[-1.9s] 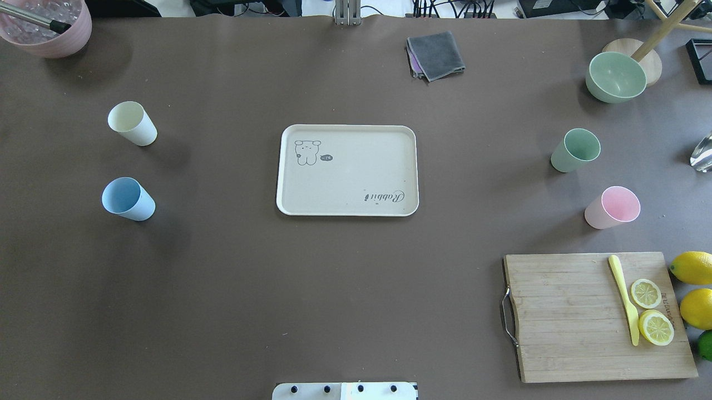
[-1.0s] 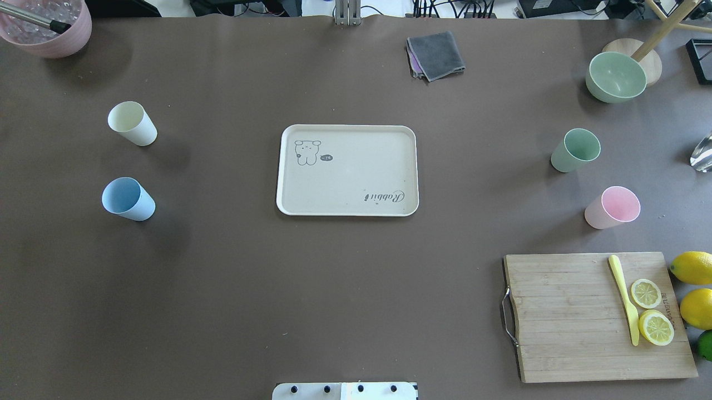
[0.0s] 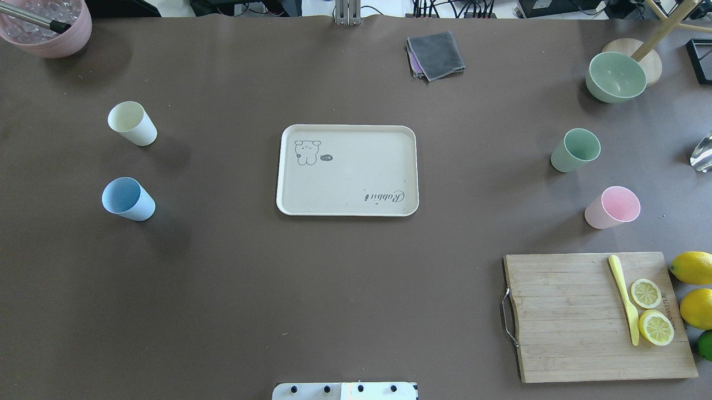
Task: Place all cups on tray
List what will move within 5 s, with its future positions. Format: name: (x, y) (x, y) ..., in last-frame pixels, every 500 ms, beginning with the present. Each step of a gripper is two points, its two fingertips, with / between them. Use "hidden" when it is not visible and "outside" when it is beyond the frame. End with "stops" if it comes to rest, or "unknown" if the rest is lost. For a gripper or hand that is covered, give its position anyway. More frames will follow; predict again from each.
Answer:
cream cup: (132, 123) (132, 123) (132, 123) (132, 123) (132, 123) (132, 123) (135, 124) (155, 119) (213, 113) (278, 122) (298, 129)
robot's left gripper: outside outside outside outside (27, 84)/(63, 88) (80, 99)/(113, 103) (111, 118)/(131, 122) (131, 117)/(132, 118) (195, 111)/(196, 111) (273, 124)/(274, 124) (280, 129)/(290, 129)
robot's right gripper: outside outside outside outside (659, 101)/(706, 101) (651, 104)/(697, 104) stops

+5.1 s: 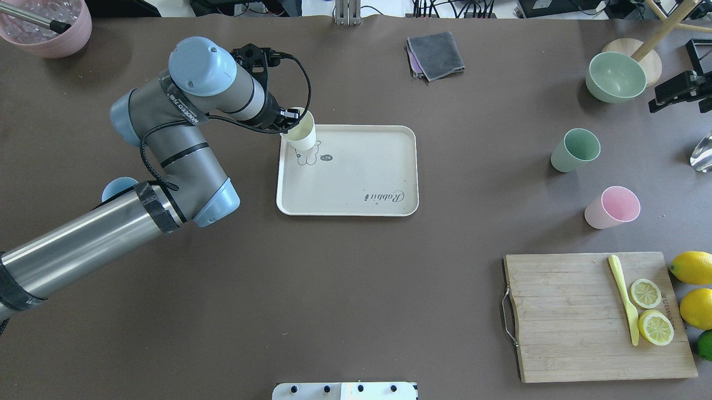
blue cup: (128, 199) (128, 199) (128, 199) (128, 199) (128, 199) (128, 199) (127, 199) (140, 194) (182, 186) (261, 195) (295, 193)
robot's left gripper: (281, 129)/(291, 130) (262, 119)/(301, 120) (177, 107)/(220, 113) (92, 138)/(132, 152) (64, 167)/(101, 182) (71, 175)/(107, 190) (90, 187)/(112, 197) (126, 184)/(127, 184) (188, 179)/(188, 179) (258, 193)/(259, 193) (278, 187)/(279, 187)
robot's right gripper: (652, 108)/(699, 108) (652, 109)/(698, 109) (631, 118)/(677, 119) (623, 128)/(667, 130) stops

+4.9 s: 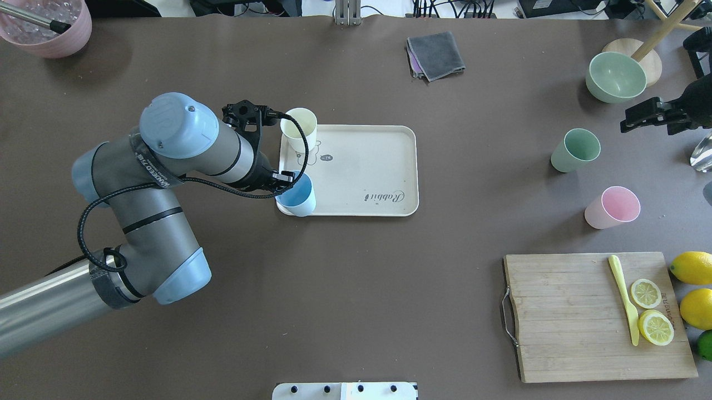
green cup: (575, 150) (575, 150) (575, 150) (575, 150) (575, 150) (575, 150) (575, 150) (547, 140) (507, 126) (468, 129) (429, 136)
robot's left gripper: (277, 188)/(278, 188) (281, 183)/(282, 183) (280, 177)/(282, 177) (268, 169)/(290, 171) (208, 120)/(250, 125) (148, 100)/(188, 111) (144, 98)/(184, 109) stops
robot's right gripper: (623, 128)/(667, 130) (623, 128)/(667, 130) (623, 128)/(667, 130) (622, 127)/(666, 129) (600, 125)/(642, 126) (581, 138)/(616, 136) (586, 149)/(605, 148) (587, 148)/(589, 148) (536, 126)/(538, 127) (451, 127)/(453, 127) (415, 137)/(418, 138)

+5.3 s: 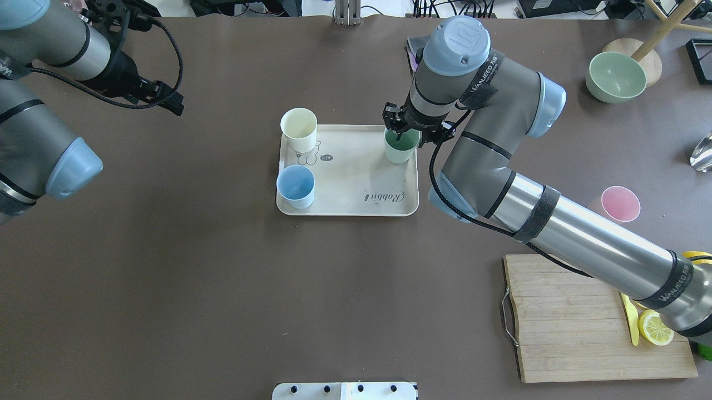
pink cup: (613, 208) (613, 208) (613, 208) (613, 208) (610, 205) (602, 198) (594, 191) (511, 166) (409, 174) (400, 181) (392, 188)
robot's right gripper: (402, 136)/(418, 142) (441, 113)/(484, 124) (563, 154)/(609, 154) (620, 195)/(662, 188) (628, 203)/(666, 195) (636, 200)/(643, 198) (615, 185)/(616, 185) (530, 159)/(531, 159) (426, 172)/(428, 173) (401, 187)/(402, 187) (392, 183)/(408, 187)

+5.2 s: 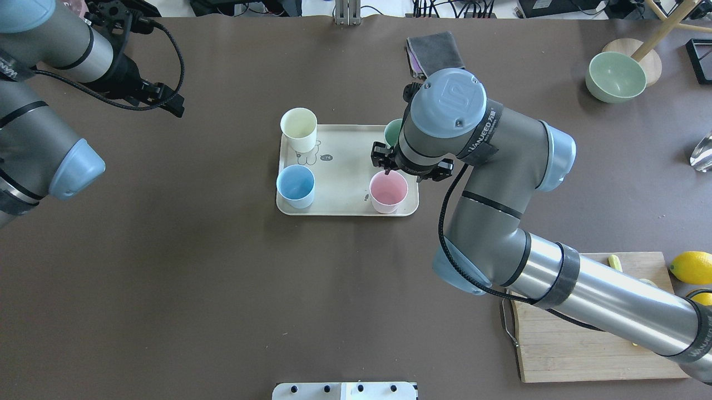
robot's left gripper: (138, 100)/(178, 111) (81, 81)/(123, 94) outside outside outside outside outside stops
robot's right gripper: (391, 168)/(418, 174) (464, 111)/(510, 117) (632, 94)/(683, 88) outside outside outside outside outside stops

